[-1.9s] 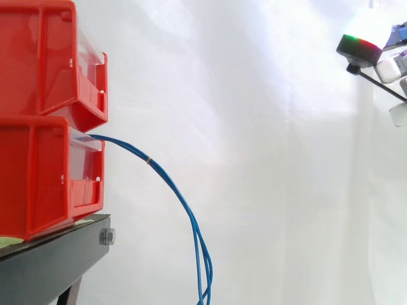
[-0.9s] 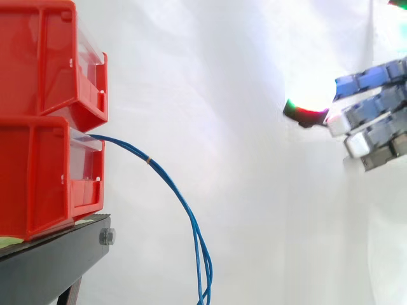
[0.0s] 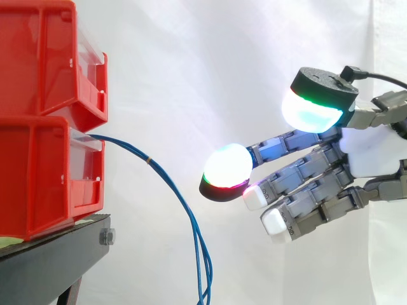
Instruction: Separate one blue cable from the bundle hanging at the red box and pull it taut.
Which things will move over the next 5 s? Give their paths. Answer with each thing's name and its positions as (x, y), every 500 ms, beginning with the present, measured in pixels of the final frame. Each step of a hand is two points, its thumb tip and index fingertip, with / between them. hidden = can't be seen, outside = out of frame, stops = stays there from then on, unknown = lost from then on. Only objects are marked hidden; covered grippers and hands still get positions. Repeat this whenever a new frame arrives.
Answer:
blue cable: (182, 198) (180, 197) (176, 197) (178, 197) (186, 196) (198, 194) (216, 175) (225, 164) (220, 170) (215, 176) (218, 176)
blue cable: (180, 198) (178, 198) (173, 198) (176, 198) (183, 197) (196, 195) (211, 173) (218, 160) (216, 168) (213, 177) (217, 177)
blue cable: (179, 199) (177, 199) (168, 200) (171, 199) (180, 198) (194, 195) (212, 175) (221, 163) (216, 170) (212, 177) (216, 177)
five-fingered robot hand: (305, 116)/(226, 165) (254, 143)/(173, 196) (212, 176)/(129, 240) (203, 167)/(123, 234) (207, 161)/(139, 212) (218, 149)/(162, 195) (215, 135)/(166, 168) (213, 132)/(168, 155) (220, 145)/(176, 165) (226, 158)/(183, 176) (229, 160)/(185, 175)

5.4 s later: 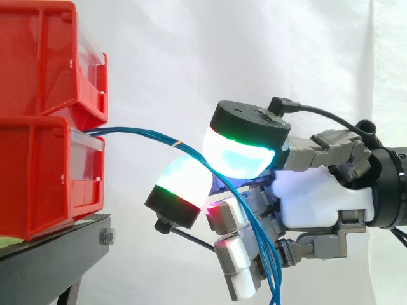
blue cable: (221, 176) (230, 172) (236, 168) (238, 169) (235, 171) (230, 174) (238, 173) (239, 173) (232, 170) (234, 170) (236, 172)
blue cable: (220, 177) (228, 173) (234, 170) (235, 169) (233, 171) (228, 175) (231, 172) (231, 172) (225, 168) stops
blue cable: (219, 176) (225, 171) (227, 165) (232, 167) (230, 170) (221, 171) (226, 168) (227, 170) (217, 175) (187, 189) (166, 200)
five-fingered robot hand: (231, 161)/(187, 175) (233, 154)/(196, 172) (226, 143)/(201, 168) (241, 150)/(202, 167) (239, 151)/(202, 171) (233, 154)/(199, 174) (231, 139)/(203, 173) (228, 142)/(203, 174) (236, 151)/(202, 171) (233, 145)/(204, 172) (230, 142)/(205, 176)

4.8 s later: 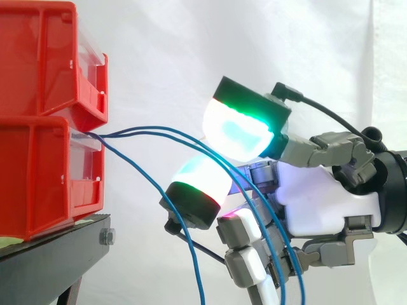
blue cable: (237, 171) (236, 174) (234, 177) (233, 180) (241, 177) (237, 180) (235, 183) (251, 186) (245, 183) (240, 182) (237, 181)
blue cable: (226, 169) (224, 172) (222, 174) (221, 177) (220, 175) (215, 178) (210, 182) (207, 183) (155, 198) stops
blue cable: (167, 200) (164, 201) (160, 202) (156, 203) stops
five-fingered robot hand: (230, 139)/(205, 174) (229, 146)/(205, 178) (229, 153)/(205, 183) (228, 159)/(205, 187) (252, 177)/(214, 185) (232, 159)/(209, 185) (218, 154)/(208, 192) (223, 160)/(214, 192) (226, 157)/(212, 190) (228, 154)/(209, 189) (230, 152)/(207, 187)

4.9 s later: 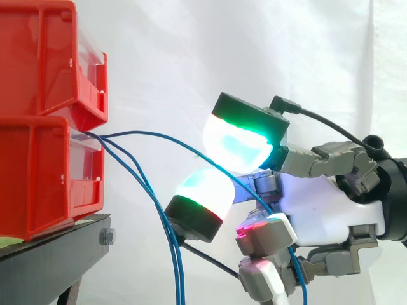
blue cable: (236, 180) (239, 182) (239, 174) (234, 174) (232, 177) (226, 180) (229, 188) (236, 185) (247, 171) (251, 170) (263, 160)
blue cable: (155, 198) (156, 198) (155, 198) (154, 198) (153, 199) (143, 201) (140, 201) (142, 201) (152, 201) stops
five-fingered robot hand: (230, 151)/(207, 187) (228, 155)/(207, 186) (226, 147)/(203, 177) (229, 142)/(201, 177) (224, 152)/(199, 179) (217, 155)/(191, 183) (220, 163)/(189, 188) (227, 161)/(194, 186) (242, 152)/(211, 180) (255, 152)/(224, 189) (263, 115)/(230, 165)

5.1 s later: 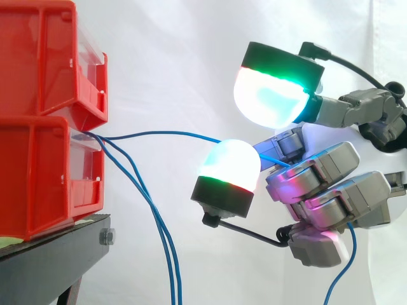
blue cable: (266, 158) (256, 170) (248, 177) (248, 170) (253, 149) (254, 140) (255, 151) (257, 168) stops
five-fingered robot hand: (264, 106)/(231, 159) (251, 129)/(228, 190) (246, 145)/(223, 207) (245, 143)/(225, 194) (246, 130)/(229, 163) (248, 122)/(233, 149) (252, 134)/(236, 161) (256, 153)/(240, 179) stops

